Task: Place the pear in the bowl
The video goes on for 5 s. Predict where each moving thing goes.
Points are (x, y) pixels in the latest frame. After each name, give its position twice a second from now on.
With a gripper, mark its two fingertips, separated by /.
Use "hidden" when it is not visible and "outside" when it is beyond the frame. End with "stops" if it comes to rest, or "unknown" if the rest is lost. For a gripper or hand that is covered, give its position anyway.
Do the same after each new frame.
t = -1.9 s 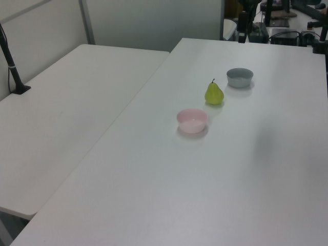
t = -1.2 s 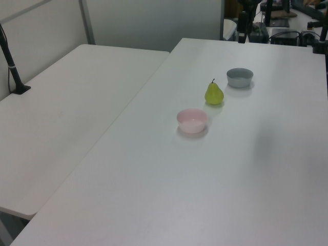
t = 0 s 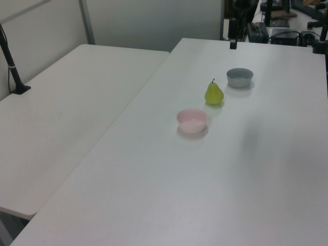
green pear: (214, 94) (214, 94) (214, 94) (214, 94) (214, 94) (214, 94) (214, 94) (213, 93) (215, 77) (216, 57) (209, 63)
gripper: (239, 39)/(233, 49) (228, 41)/(221, 51) (222, 45)/(214, 54) (220, 55)/(213, 66) (220, 77)/(214, 89) (217, 89)/(211, 100) (217, 92)/(211, 104) (216, 93)/(211, 103) (217, 79)/(212, 89) (222, 48)/(216, 58) (210, 64)/(205, 74)

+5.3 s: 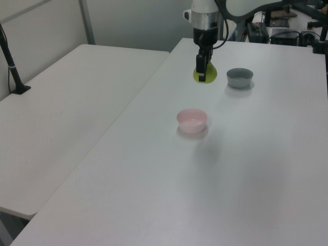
green pear: (205, 71) (194, 76) (190, 84) (192, 103) (194, 111) (194, 114) stops
gripper: (207, 71)/(202, 81) (197, 76)/(192, 86) (191, 83)/(187, 93) (194, 104)/(191, 115) (194, 107)/(190, 119) (193, 110)/(190, 122) (194, 108)/(189, 122) (193, 101)/(189, 115) (212, 64)/(206, 78) (236, 32)/(229, 43) (242, 28)/(234, 38)

